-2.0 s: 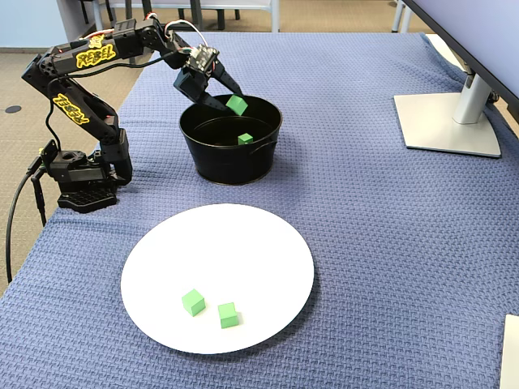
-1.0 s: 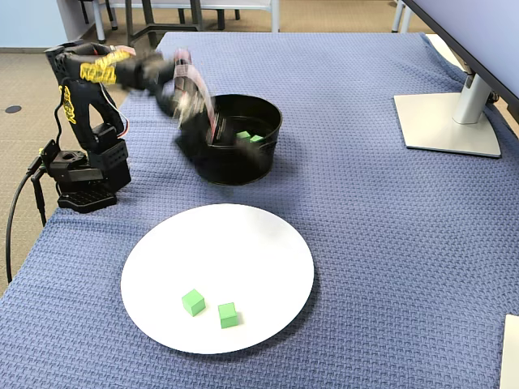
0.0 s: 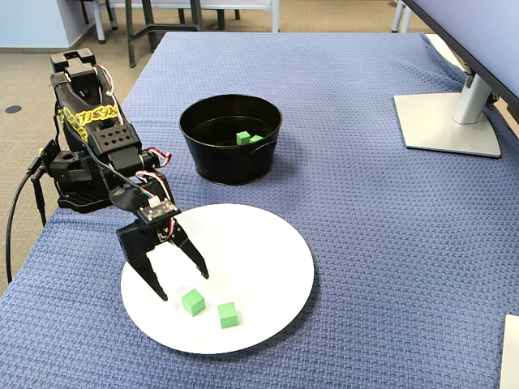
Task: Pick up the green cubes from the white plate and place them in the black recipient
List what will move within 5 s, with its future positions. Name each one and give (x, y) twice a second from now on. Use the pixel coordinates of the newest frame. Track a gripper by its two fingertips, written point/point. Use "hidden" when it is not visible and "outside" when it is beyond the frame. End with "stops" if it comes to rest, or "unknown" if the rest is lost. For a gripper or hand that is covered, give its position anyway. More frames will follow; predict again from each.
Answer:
green cube: (193, 302) (193, 302) (191, 305) (180, 311) (189, 252) (207, 178) (228, 114) (239, 139) (243, 144) stops
gripper: (170, 303)/(197, 290) (171, 314)/(196, 302) (173, 321)/(189, 313) (176, 324)/(179, 322) (179, 292)/(182, 291) (206, 176)/(208, 174) (234, 116)/(236, 114) (230, 121)/(242, 109) (240, 124)/(258, 106) (209, 248)/(232, 235) (204, 295)/(227, 284)

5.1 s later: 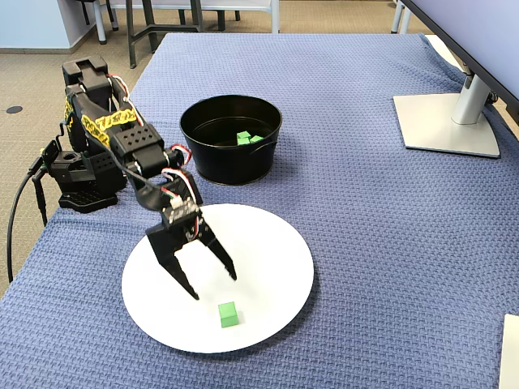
green cube: (228, 314) (228, 314) (228, 314) (229, 315) (225, 316) (219, 317) (215, 287) (217, 209) (224, 137) (230, 96) hidden
gripper: (203, 303)/(226, 291) (201, 317)/(222, 307) (220, 314)/(238, 304) (225, 320)/(242, 311) (217, 329)/(234, 319) (213, 330)/(217, 328) (211, 324)/(215, 322) (203, 229)/(206, 227) (227, 138)/(229, 136) (232, 106)/(237, 102) (230, 101)/(236, 95)

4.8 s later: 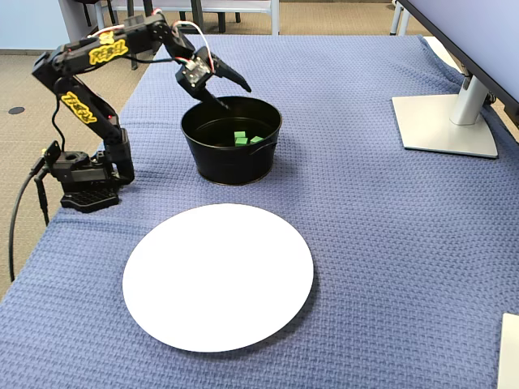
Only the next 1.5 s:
gripper: (234, 107)/(246, 95) (204, 125)/(206, 123) (176, 156)/(176, 156) (168, 174)/(168, 174)

